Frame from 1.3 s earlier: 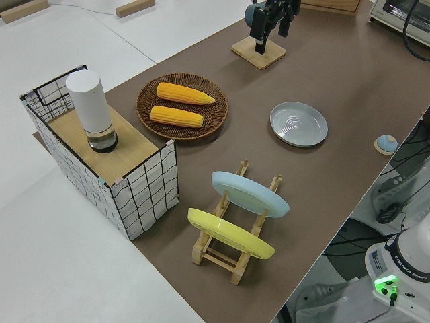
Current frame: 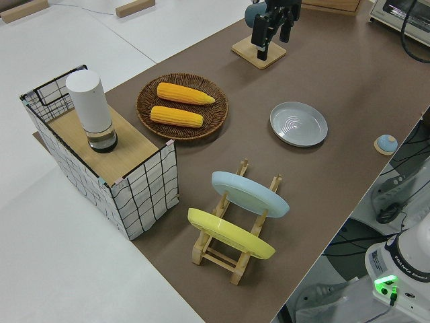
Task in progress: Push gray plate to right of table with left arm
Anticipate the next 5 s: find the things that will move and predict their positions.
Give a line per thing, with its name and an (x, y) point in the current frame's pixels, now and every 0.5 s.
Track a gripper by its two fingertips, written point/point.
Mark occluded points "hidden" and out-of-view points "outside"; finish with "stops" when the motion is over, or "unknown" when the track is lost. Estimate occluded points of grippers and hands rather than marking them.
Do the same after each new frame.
gray plate: (299, 124) (299, 124) (299, 124) (299, 124) (299, 124) (299, 124) (299, 124) (299, 123) (302, 119) (308, 114) (325, 100)
black robot gripper: (261, 60)/(284, 42) (267, 90)/(288, 72) (273, 121)/(293, 102) (277, 142)/(296, 123) (277, 145)/(296, 127) (278, 149)/(296, 130) (279, 149)/(293, 135) (283, 146)/(290, 138) (288, 140)/(293, 135) (295, 133)/(299, 129) (313, 116)/(317, 112)

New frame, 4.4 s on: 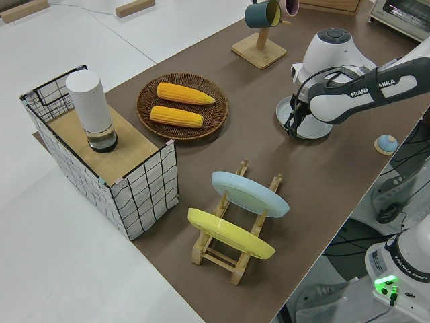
gray plate: (304, 116) (322, 102) (339, 88) (354, 75) (357, 72) (359, 69) stops
black robot gripper: (292, 136)/(296, 132) (310, 120)/(313, 116) (328, 104)/(331, 100) (346, 90)/(349, 86) (348, 88)/(355, 79) (349, 87)/(360, 73) (334, 85)/(347, 71) (320, 84)/(334, 68) (299, 86)/(316, 69) (275, 88)/(296, 70) (275, 70)/(297, 54)

